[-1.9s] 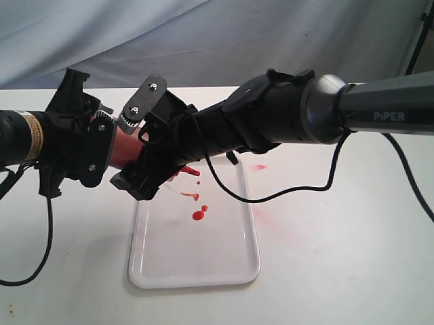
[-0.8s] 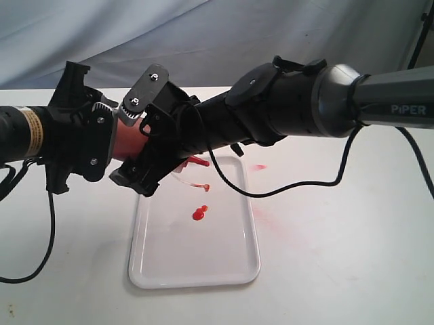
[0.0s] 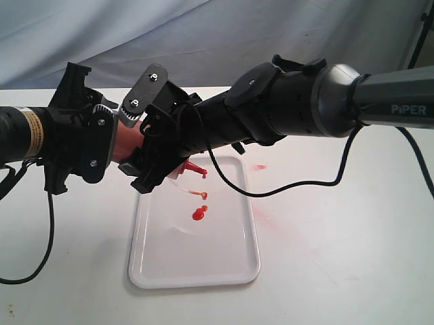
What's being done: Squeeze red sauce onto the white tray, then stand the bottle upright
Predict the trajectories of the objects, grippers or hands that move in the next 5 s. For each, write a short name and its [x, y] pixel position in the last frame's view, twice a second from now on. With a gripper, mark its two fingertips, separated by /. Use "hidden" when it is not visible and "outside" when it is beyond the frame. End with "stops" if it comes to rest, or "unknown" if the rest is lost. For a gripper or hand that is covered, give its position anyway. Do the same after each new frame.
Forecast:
red sauce squeeze bottle: [145, 149] [145, 149] [145, 149] [145, 149] [145, 149] [155, 142] [156, 142] [157, 141] [155, 145] [144, 142] [128, 130]
robot's left gripper: [117, 107]/[108, 150] [117, 107]/[108, 150] [117, 107]/[108, 150] [117, 107]/[108, 150] [117, 107]/[108, 150] [126, 101]/[119, 145] [132, 101]/[125, 145] [131, 101]/[123, 145] [121, 103]/[117, 148] [118, 120]/[115, 165] [108, 119]/[111, 163]
robot's right gripper: [122, 171]/[145, 137] [122, 171]/[146, 138] [122, 171]/[146, 138] [122, 171]/[146, 138] [122, 172]/[146, 139] [110, 172]/[147, 120] [124, 172]/[161, 118] [131, 166]/[172, 112] [150, 125]/[206, 72] [198, 131]/[259, 73] [215, 194]/[273, 140]

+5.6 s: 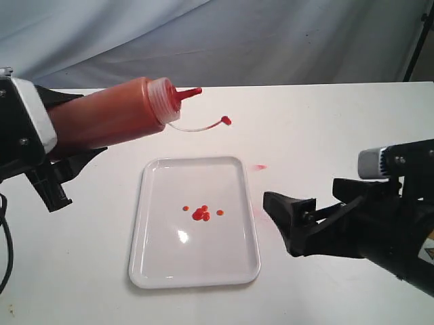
red sauce squeeze bottle: [108, 116] [97, 133] [79, 134] [77, 133] [80, 139] [82, 150] [78, 163] [73, 177] [72, 182] [73, 186] [73, 192]
robot's left gripper: [78, 99]/[100, 146] [74, 119]/[104, 168] [59, 130]/[93, 174] [61, 133]/[94, 175] [65, 137]/[97, 181] [70, 145]/[99, 189] [54, 164]/[86, 198] [76, 191]/[101, 217] [80, 196]/[105, 222] [81, 196]/[105, 222] [80, 202]/[103, 228]
robot's right gripper: [268, 200]/[334, 186] [219, 206]/[278, 162] [194, 237]/[249, 162] [142, 192]/[197, 145] [65, 170]/[121, 120] [42, 152]/[84, 117] [33, 171]/[71, 130] [51, 197]/[81, 159] [55, 204]/[84, 167] [55, 204]/[84, 167] [58, 207]/[87, 171]

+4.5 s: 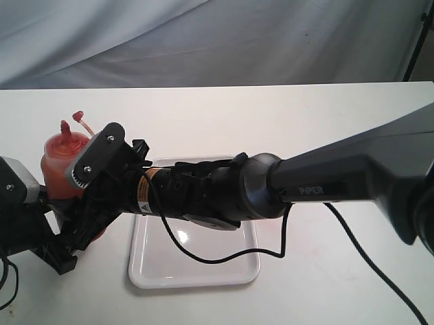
red sauce squeeze bottle: [73, 186] [73, 192] [73, 200] [77, 204] [82, 206] [83, 205] [83, 204] [84, 202] stops
robot's left gripper: [81, 196]/[105, 222] [80, 202]/[103, 228] [83, 213]/[105, 240] [86, 228]/[105, 256] [82, 224]/[114, 255] [17, 207]/[61, 248] outside/[38, 231] outside/[39, 231] outside/[39, 231] outside/[39, 231] outside/[42, 230]
robot's right gripper: [55, 204]/[84, 167] [58, 207]/[87, 171] [62, 216]/[89, 178] [63, 230]/[88, 190] [70, 228]/[94, 188] [71, 225]/[96, 187] [72, 225]/[96, 187] [72, 226]/[100, 185] [76, 231]/[106, 186] [73, 229]/[103, 186] [75, 224]/[101, 185]

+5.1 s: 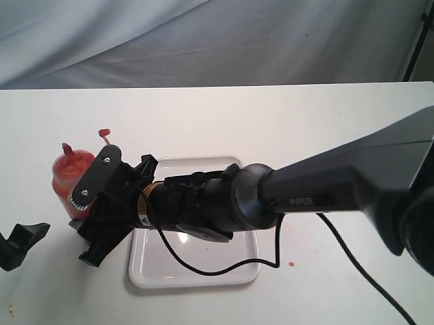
red sauce squeeze bottle: [85, 198] [104, 148] [151, 94] [182, 100] [184, 107] [185, 108] stops
robot's left gripper: outside/[43, 230] outside/[43, 230] outside/[43, 230] outside/[43, 230] outside/[44, 229] outside/[44, 229] outside/[44, 229] outside/[44, 229] outside/[44, 229] outside/[48, 228] [16, 185]/[68, 218]
robot's right gripper: [75, 220]/[101, 182] [86, 165]/[118, 136] [148, 84]/[179, 66] [168, 114]/[195, 98] [171, 118]/[198, 102] [172, 120]/[198, 104] [164, 104]/[198, 88] [159, 93]/[205, 75] [161, 76]/[211, 64] [127, 77]/[181, 51] [148, 66]/[213, 27]

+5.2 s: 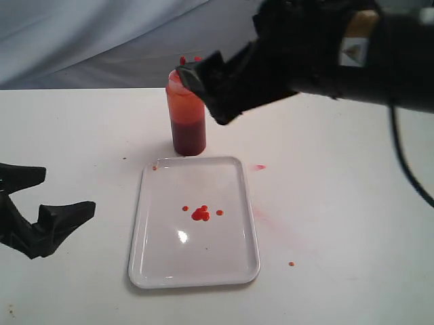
robot's left gripper: [44, 175]/[90, 209] [96, 172]/[115, 236] [128, 185]/[139, 264] [117, 148]/[117, 148] outside outside outside outside outside outside outside
robot's right gripper: [188, 74]/[260, 27] [299, 141]/[377, 80] [354, 124]/[370, 111] [372, 77]/[372, 77] outside outside stops

